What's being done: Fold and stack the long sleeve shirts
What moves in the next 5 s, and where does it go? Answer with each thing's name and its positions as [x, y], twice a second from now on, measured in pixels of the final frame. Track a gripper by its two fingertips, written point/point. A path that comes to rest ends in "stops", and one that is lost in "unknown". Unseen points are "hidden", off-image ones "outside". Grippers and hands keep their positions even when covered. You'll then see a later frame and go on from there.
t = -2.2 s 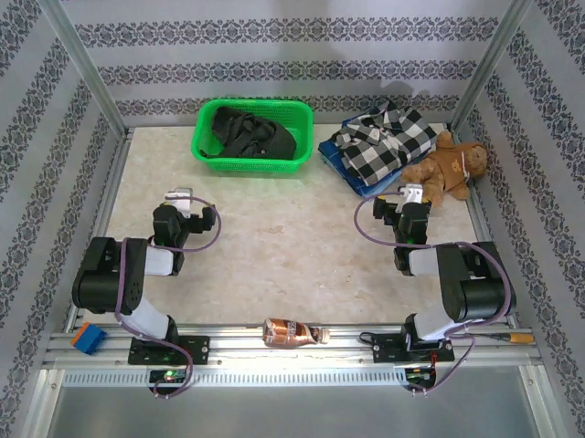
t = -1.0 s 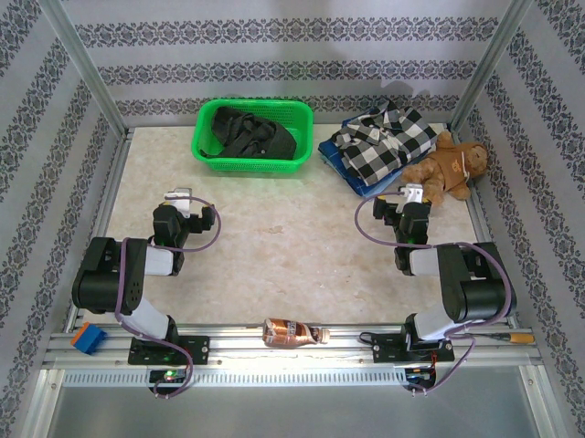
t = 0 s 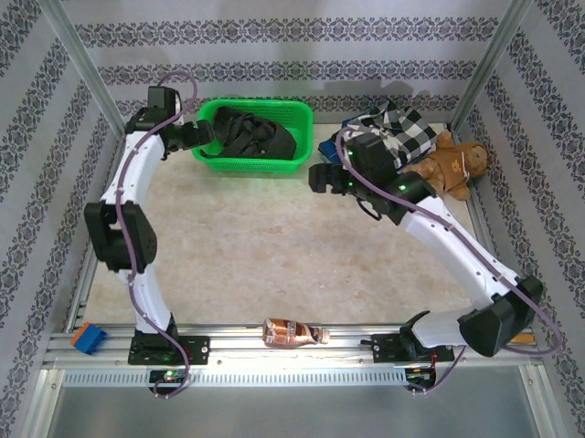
green plastic basket: [252, 135] [252, 136] [251, 137] [248, 161] [242, 192] [229, 193] [171, 170] [149, 158] [138, 151] stops
dark pinstriped long sleeve shirt: [252, 136] [251, 137] [249, 138] [244, 163] [238, 193] [232, 183] [334, 128] [323, 159] [288, 204] [275, 213] [271, 211]
robot's left gripper: [160, 133]/[193, 130] [167, 134]/[190, 130] [185, 143]/[189, 143] [176, 184]/[180, 182] [178, 224]/[182, 221] [172, 225]/[175, 222] [140, 208]/[142, 204] [128, 196]/[128, 192] [129, 194]/[129, 177] [131, 190]/[133, 157] [121, 184]/[130, 151]
robot's right gripper: [330, 162]/[367, 164] [298, 179]/[334, 178] [283, 183]/[318, 183] [258, 156]/[292, 154] [245, 199]/[269, 193] [249, 149]/[251, 149] [375, 47]/[378, 49] [360, 111]/[363, 112] [290, 144]/[293, 144] [247, 149]/[275, 148] [329, 206]/[353, 206]

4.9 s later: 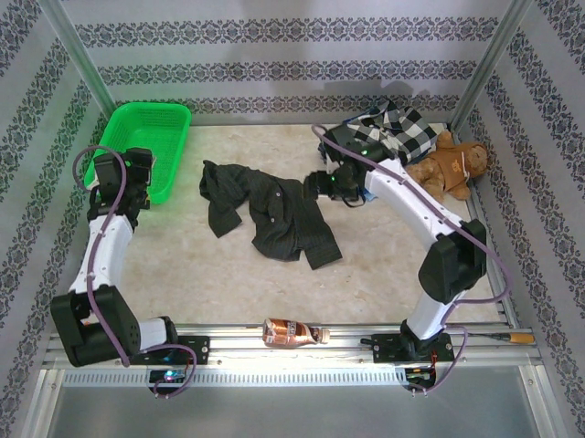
dark pinstriped long sleeve shirt: [271, 211] [271, 211] [271, 211] [271, 215] [273, 220] [273, 221] [262, 220] [241, 219] [247, 214] [270, 199] [277, 204]
robot's left gripper: [123, 184]/[130, 151] [122, 183]/[139, 153] [131, 197]/[153, 171] [190, 187]/[213, 169] [229, 170]/[237, 146] [258, 173]/[255, 151] [211, 133]/[210, 132] [192, 118]/[192, 118] [171, 145]/[171, 145] [149, 155]/[149, 155] [141, 211]/[141, 211]
robot's right gripper: [321, 186]/[349, 187] [336, 227]/[348, 228] [341, 219]/[341, 219] [302, 152]/[302, 152] [280, 144]/[281, 144] [273, 150]/[273, 150] [295, 167]/[316, 174] [318, 233]/[340, 238] [329, 230]/[330, 230] [365, 145]/[366, 145] [374, 130]/[374, 130]

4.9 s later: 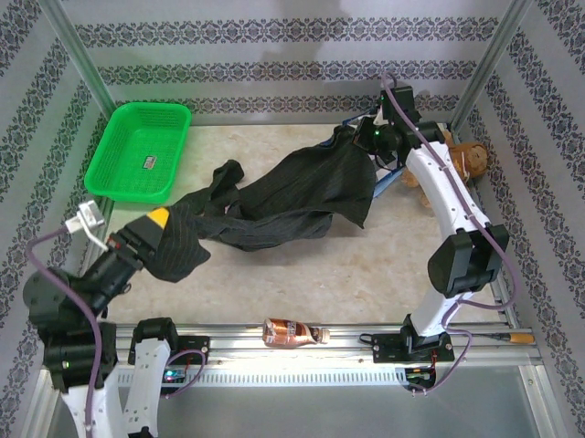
dark pinstriped long sleeve shirt: [276, 200] [280, 219] [281, 221] [282, 223] [283, 224] [283, 224] [283, 224] [281, 227] [277, 230] stops
robot's left gripper: [141, 196]/[141, 195] [178, 277]/[178, 276] [181, 293]/[182, 292] [178, 265]/[179, 264] [130, 232]/[160, 207] [234, 188]/[260, 187] [240, 192]/[259, 195] [207, 226]/[208, 226] [163, 252]/[177, 243] [212, 197]/[233, 187] [221, 210]/[244, 202]
robot's right gripper: [372, 133]/[373, 133] [373, 134]/[373, 135] [373, 141]/[374, 141] [372, 146]/[373, 146] [367, 145]/[390, 154] [364, 188]/[397, 195] [352, 200]/[384, 205] [353, 200]/[383, 206] [374, 222]/[399, 230] [376, 226]/[387, 231] [401, 236]/[401, 236]

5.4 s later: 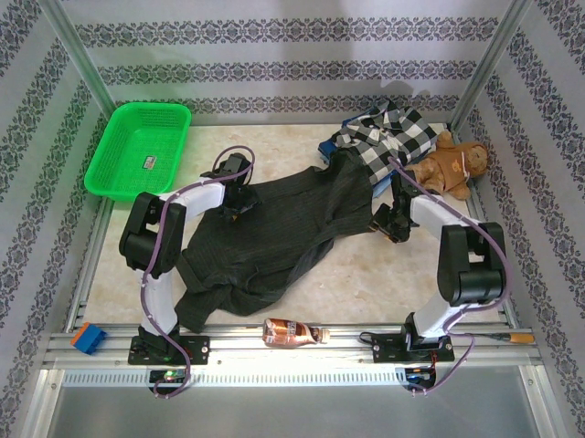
dark pinstriped long sleeve shirt: [274, 233] [274, 233] [274, 233] [273, 232] [274, 220] [273, 222] [273, 222] [274, 218] [274, 208] stops
robot's left gripper: [226, 202]/[248, 194] [226, 201]/[248, 193] [226, 202]/[247, 193] [222, 201]/[243, 191] [215, 183]/[236, 175] [216, 165]/[243, 156] [175, 208]/[206, 201] [187, 211]/[212, 210] [206, 184]/[217, 184] [154, 187]/[186, 174] [145, 268]/[170, 249]
robot's right gripper: [389, 225]/[400, 232] [386, 227]/[396, 234] [384, 219]/[396, 228] [386, 227]/[387, 227] [402, 253]/[402, 253] [400, 246]/[419, 256] [329, 211]/[348, 213] [323, 218]/[339, 219] [327, 205]/[343, 207] [316, 193]/[336, 197] [246, 195]/[266, 194]

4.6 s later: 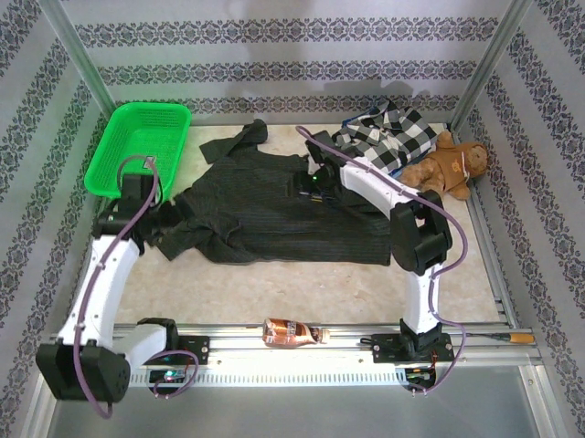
robot's left gripper: [145, 219]/[176, 203] [145, 264]/[168, 245] [152, 257]/[164, 245] [151, 250]/[152, 249] [130, 253]/[130, 253] [77, 299]/[77, 298] [73, 321]/[75, 297] [112, 252]/[132, 224] [178, 242]/[199, 234] [185, 231]/[202, 228] [187, 233]/[200, 232]
robot's right gripper: [302, 187]/[323, 190] [244, 200]/[264, 199] [235, 192]/[254, 193] [237, 197]/[249, 200] [241, 192]/[253, 196] [245, 179]/[258, 186] [250, 170]/[263, 179] [248, 171]/[266, 180] [284, 161]/[312, 168] [346, 209]/[377, 217] [363, 225]/[394, 235]

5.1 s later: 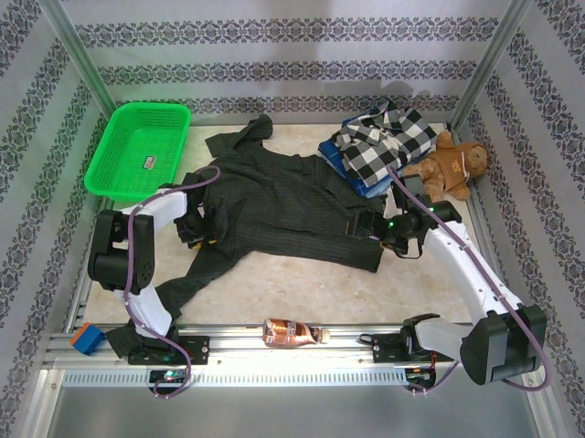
robot's left gripper: [189, 235]/[200, 234] [190, 240]/[191, 240] [183, 258]/[184, 257] [182, 272]/[183, 272] [181, 274]/[182, 273] [179, 264]/[180, 264] [178, 235]/[179, 235] [189, 203]/[190, 203] [184, 202]/[201, 193] [156, 209]/[186, 195] [159, 271]/[190, 258]
robot's right gripper: [365, 227]/[396, 238] [382, 261]/[403, 273] [379, 253]/[395, 264] [378, 261]/[393, 271] [387, 269]/[389, 270] [387, 255]/[387, 255] [392, 229]/[393, 229] [390, 223]/[391, 223] [387, 220]/[393, 224] [375, 202]/[396, 212] [338, 224]/[364, 228]

